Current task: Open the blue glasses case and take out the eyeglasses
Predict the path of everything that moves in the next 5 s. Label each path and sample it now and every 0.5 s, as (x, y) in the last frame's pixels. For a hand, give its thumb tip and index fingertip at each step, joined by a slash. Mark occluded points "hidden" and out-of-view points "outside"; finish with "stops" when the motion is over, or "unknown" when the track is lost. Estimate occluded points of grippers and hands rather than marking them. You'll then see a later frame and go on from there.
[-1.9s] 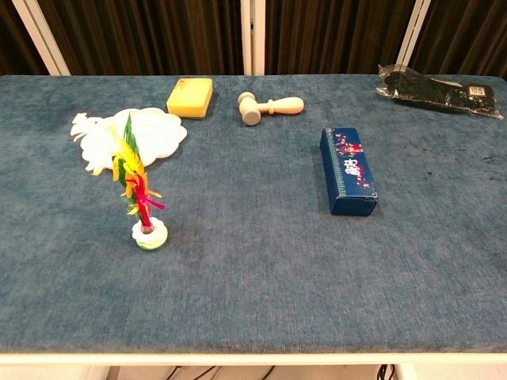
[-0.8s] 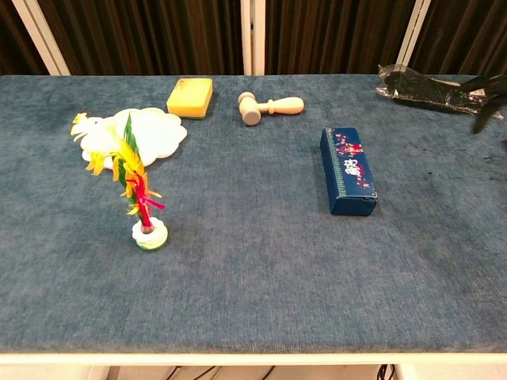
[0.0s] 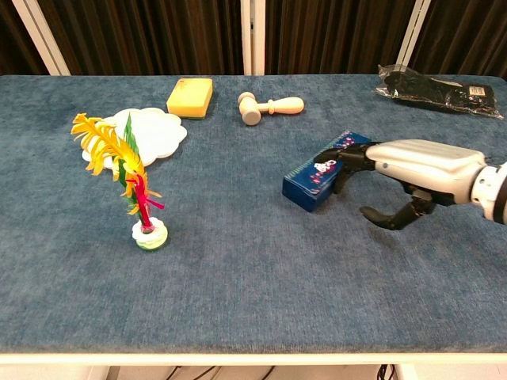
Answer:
blue glasses case: (327, 170) (327, 169) (327, 169) (327, 169) (325, 168) (330, 167) (351, 168) (349, 169) (352, 168) (371, 162) (379, 159)
five-fingered robot hand: (361, 209)/(335, 192) (376, 168)/(341, 121) (355, 167)/(322, 135) (343, 169)/(319, 144) (339, 164)/(320, 145) (338, 156)/(322, 145) (344, 143)/(327, 132) (320, 152)/(292, 121) (311, 184)/(290, 173) (372, 163)/(348, 145) (449, 140)/(427, 138)

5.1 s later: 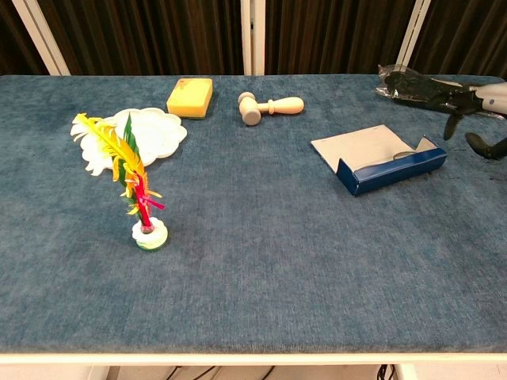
blue glasses case: (379, 159) (356, 166) (276, 189) (272, 190) (278, 189) (311, 189) (319, 189) (324, 187) (337, 182) (347, 180) (347, 180)
wire-frame eyeglasses: (388, 167) (370, 171) (302, 186) (296, 187) (304, 187) (324, 175) (329, 173) (328, 170) (330, 165) stops
five-fingered robot hand: (467, 135)/(446, 139) (422, 143)/(406, 143) (323, 159)/(304, 151) (283, 219)/(253, 187) (302, 228)/(284, 209) (363, 192)/(352, 183) (373, 200)/(340, 154) (371, 204)/(344, 144) (371, 169)/(346, 107) (357, 148)/(335, 105) (333, 149)/(319, 131)

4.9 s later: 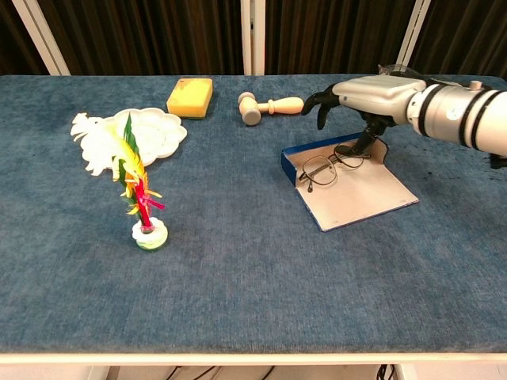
blue glasses case: (347, 180) (347, 179) (347, 176) (345, 154) (337, 150) (335, 149) (333, 147) (331, 145) (337, 131) (339, 160) (336, 161)
wire-frame eyeglasses: (334, 164) (334, 163) (335, 158) (337, 137) (328, 139) (326, 141) (325, 140) (324, 141) (334, 141) (356, 192) (356, 192)
five-fingered robot hand: (335, 149)/(320, 129) (326, 148)/(316, 137) (326, 143)/(319, 138) (326, 119)/(318, 113) (319, 115)/(314, 105) (318, 114)/(314, 104) (317, 112)/(312, 103) (315, 108)/(310, 102) (320, 93)/(314, 87) (323, 131)/(317, 109) (330, 145)/(311, 99)

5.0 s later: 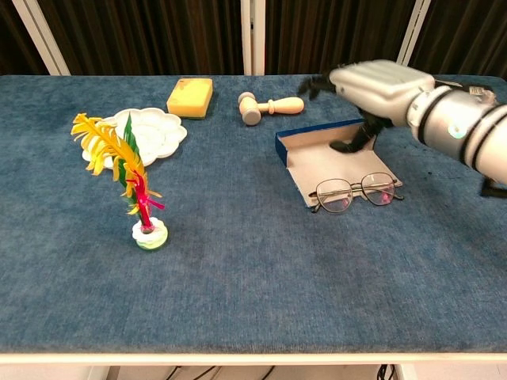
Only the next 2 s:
wire-frame eyeglasses: (356, 192) (356, 192) (354, 190) (317, 201) (281, 237)
five-fingered robot hand: (330, 145)/(311, 99) (349, 185)/(334, 174) (351, 185)/(347, 181) (319, 195)/(315, 193) (304, 228)/(262, 181)

